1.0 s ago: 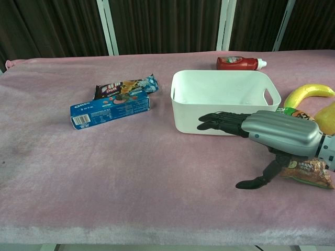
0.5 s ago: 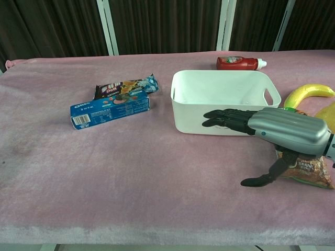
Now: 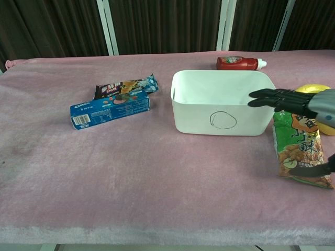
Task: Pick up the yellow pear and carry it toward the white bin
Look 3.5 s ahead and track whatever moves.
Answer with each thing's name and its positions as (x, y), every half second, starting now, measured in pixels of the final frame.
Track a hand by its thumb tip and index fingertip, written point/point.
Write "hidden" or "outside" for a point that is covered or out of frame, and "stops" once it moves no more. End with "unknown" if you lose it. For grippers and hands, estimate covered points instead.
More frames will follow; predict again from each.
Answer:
yellow pear: (330, 119) (330, 119) (330, 119) (330, 119) (330, 117) (327, 102) (315, 66) (276, 74)
five-fingered robot hand: (290, 172)/(249, 104) outside outside outside (329, 131)/(321, 106) (324, 118)/(319, 91) (310, 84)/(307, 48) (272, 95)/(263, 45)

